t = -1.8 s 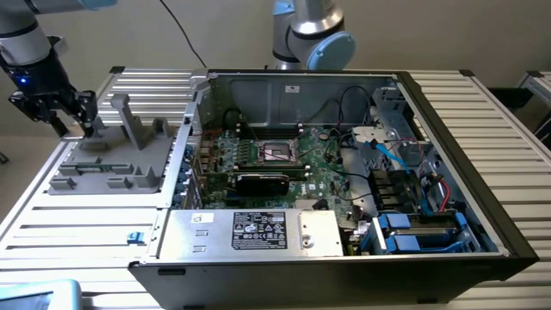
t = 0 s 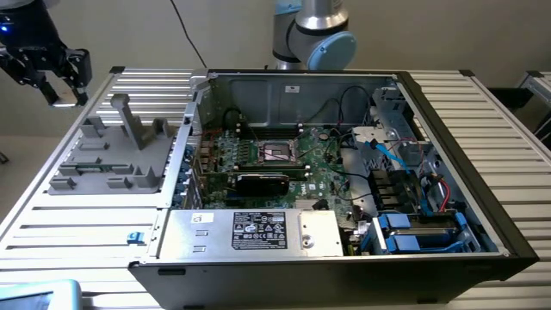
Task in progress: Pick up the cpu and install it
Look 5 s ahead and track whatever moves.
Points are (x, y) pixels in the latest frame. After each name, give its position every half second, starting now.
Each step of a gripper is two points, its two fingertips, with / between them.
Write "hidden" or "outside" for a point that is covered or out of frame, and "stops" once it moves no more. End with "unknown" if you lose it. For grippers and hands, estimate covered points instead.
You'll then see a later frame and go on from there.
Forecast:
silver square cpu: (67, 100) (70, 93) (73, 87) (81, 84) (91, 83) (102, 81) (112, 79) (123, 76) (136, 75) (149, 75) (162, 75)
gripper: (82, 102)/(56, 102) (84, 93)/(57, 93) (88, 89)/(61, 88) (95, 87)/(68, 87) (106, 87)/(79, 87) (118, 85)/(91, 85) (129, 82)/(101, 81) (140, 80)/(113, 79) (153, 78)/(126, 78) (166, 78)/(139, 77) (178, 78)/(151, 77)

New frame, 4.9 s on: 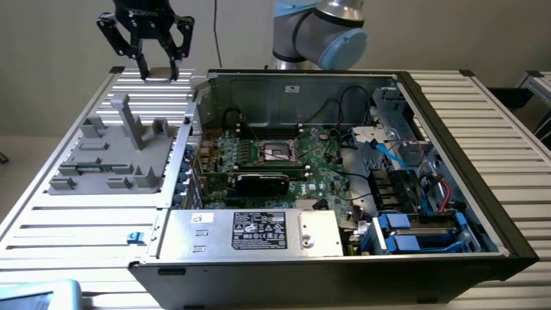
silver square cpu: (159, 75) (172, 74) (185, 74) (197, 75) (206, 76) (215, 76) (225, 77) (232, 80) (240, 82) (248, 84) (256, 86)
gripper: (176, 78)/(149, 77) (188, 78)/(162, 77) (201, 78)/(175, 77) (212, 78)/(185, 77) (221, 80)/(194, 79) (231, 80)/(204, 80) (240, 81)/(213, 81) (245, 84)/(219, 83) (251, 87)/(225, 86) (259, 89)/(234, 88) (268, 90)/(243, 90)

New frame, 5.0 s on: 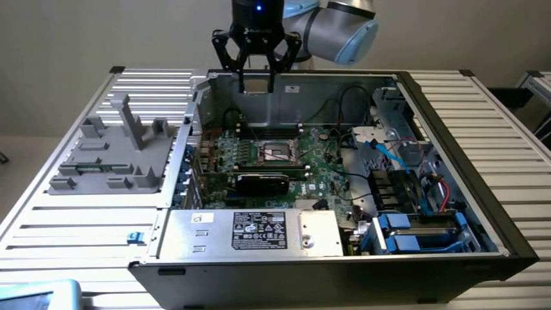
silver square cpu: (256, 86) (263, 88) (269, 90) (271, 90) (273, 91) stops
gripper: (268, 90)/(243, 90) (275, 91)/(250, 91) (281, 93)/(256, 93) (284, 95)/(260, 95) (286, 95)/(261, 95) stops

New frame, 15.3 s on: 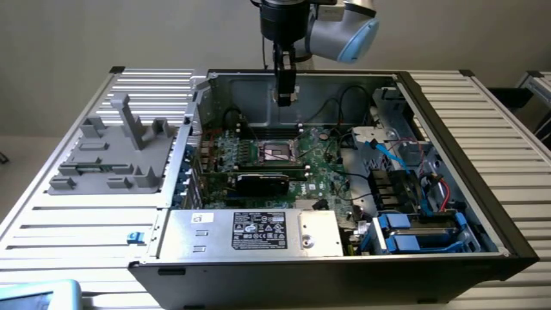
silver square cpu: (284, 95) (284, 95) (285, 95) (285, 96) (284, 97) (284, 98) (284, 100) (284, 104) (283, 108) (283, 112) (283, 116)
gripper: (284, 105)/(282, 90) (284, 105)/(282, 90) (284, 105)/(283, 91) (283, 106)/(283, 91) (284, 107)/(282, 92) (284, 109)/(282, 95) (284, 110)/(281, 96) (284, 113)/(281, 99) (283, 117)/(281, 103) (283, 122)/(281, 107) (283, 126)/(281, 111)

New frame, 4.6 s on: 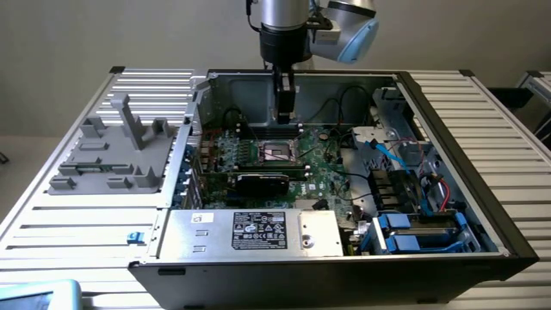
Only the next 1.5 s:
silver square cpu: (283, 113) (283, 117) (282, 122) (282, 126)
gripper: (283, 122)/(281, 108) (283, 127)/(281, 112) (283, 131)/(281, 116) (283, 136)/(280, 121)

